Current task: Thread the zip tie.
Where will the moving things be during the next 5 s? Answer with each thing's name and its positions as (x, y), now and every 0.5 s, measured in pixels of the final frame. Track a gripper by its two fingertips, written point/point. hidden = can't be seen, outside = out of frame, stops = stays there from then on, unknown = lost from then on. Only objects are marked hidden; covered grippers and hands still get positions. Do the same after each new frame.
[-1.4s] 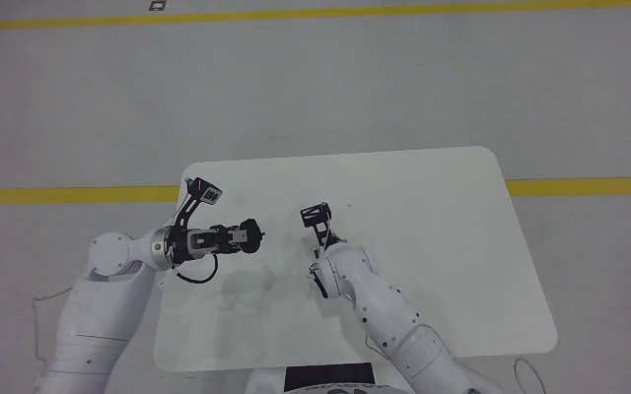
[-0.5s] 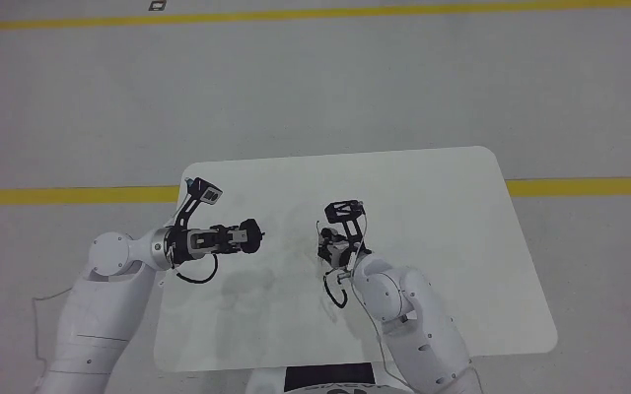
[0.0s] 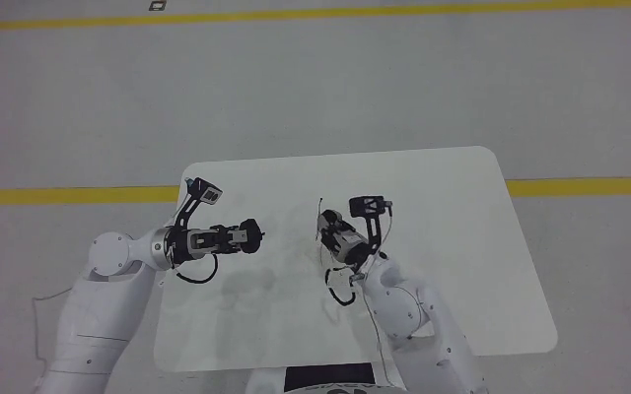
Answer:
black zip tie: (318, 220) (316, 217) (313, 215) (308, 215) (294, 222) (283, 224) (278, 228) stops
black round part with eyelet: (250, 235) (250, 235) (250, 235) (250, 235) (250, 235) (250, 235) (250, 235) (258, 228) (264, 225) stops
robot's left gripper: (262, 235)/(262, 235) (262, 235)/(262, 235) (262, 235)/(262, 235) (262, 235)/(262, 235) (262, 235)/(262, 235) (262, 235)/(262, 235) (262, 235)/(262, 235) (271, 225)/(271, 225) (277, 222)/(277, 222) stops
robot's right gripper: (319, 216)/(319, 216) (323, 203)/(323, 203) (324, 200)/(324, 199) (310, 214)/(310, 213) (302, 220)/(302, 220) (276, 226)/(276, 225) stops

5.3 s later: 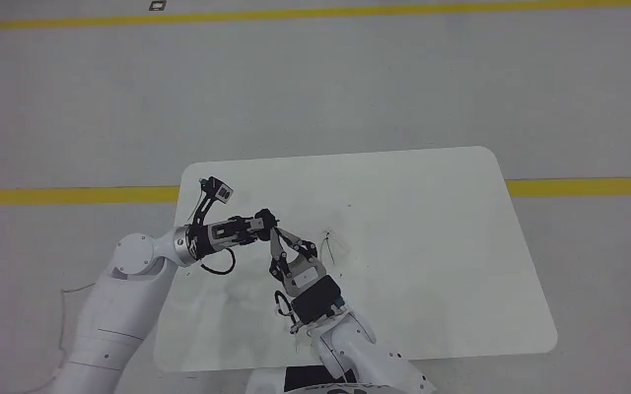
black zip tie: (272, 227) (275, 224) (277, 222) (273, 218) stops
robot's right gripper: (273, 225)/(274, 225) (279, 221)/(280, 220) (279, 220)/(280, 219) (275, 216)/(276, 215) (277, 213)/(277, 213) stops

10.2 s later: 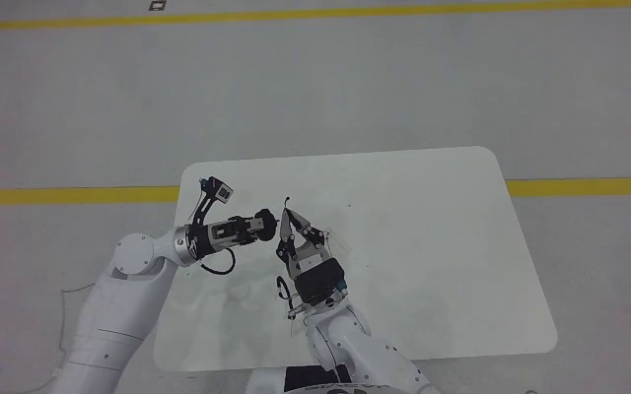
black zip tie: (285, 209) (285, 209) (281, 207) (271, 204) stops
robot's right gripper: (286, 207)/(286, 207) (286, 207)/(286, 207) (285, 207)/(286, 207) (272, 203)/(273, 203) (273, 199)/(273, 198) (273, 199)/(274, 198) stops

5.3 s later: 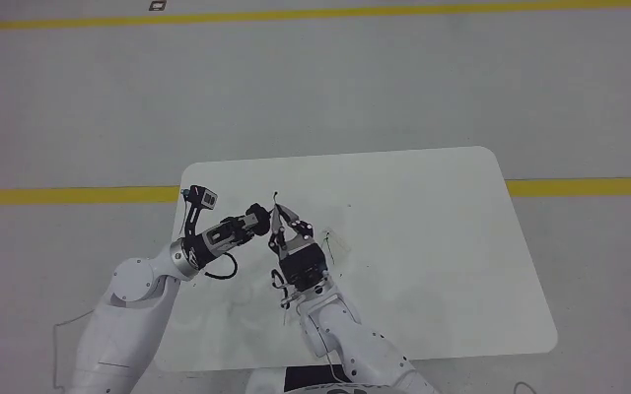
black zip tie: (274, 204) (274, 204) (272, 207) (270, 210) (270, 210) (246, 200) (240, 191) (248, 196) (256, 200) stops
black round part with eyelet: (258, 219) (258, 219) (258, 219) (258, 219) (258, 219) (238, 216) (234, 209) (242, 213) (249, 217) stops
robot's left gripper: (269, 214)/(269, 214) (269, 214)/(269, 214) (269, 214)/(269, 214) (269, 214)/(269, 214) (269, 214)/(269, 213) (249, 210)/(248, 209) (245, 203)/(245, 203) (252, 206)/(251, 206) (261, 212)/(261, 211) stops
robot's right gripper: (276, 203)/(277, 203) (276, 203)/(276, 203) (272, 206)/(272, 205) (261, 217)/(303, 198) (258, 240)/(325, 205) (264, 242)/(318, 197) (262, 241)/(312, 194) (262, 240)/(309, 193) (259, 241)/(305, 192) (257, 238)/(300, 191) (264, 218)/(273, 207)

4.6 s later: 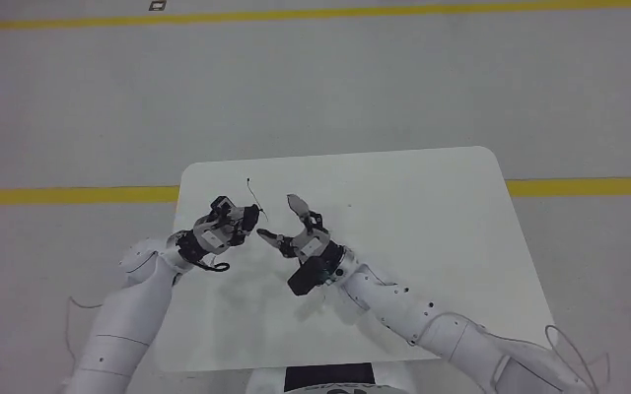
black zip tie: (256, 200) (256, 201) (253, 201) (258, 206) (263, 209) (269, 208) (274, 207) (278, 207) (280, 207) stops
robot's right gripper: (257, 235)/(294, 193) (264, 217)/(273, 208) (262, 216)/(268, 209) (269, 211)/(269, 211) (277, 207)/(278, 207) (286, 204)/(286, 204) (289, 203)/(290, 203) (292, 204)/(292, 203) (296, 204)/(296, 203) (299, 204)/(299, 203) (304, 202)/(304, 202)

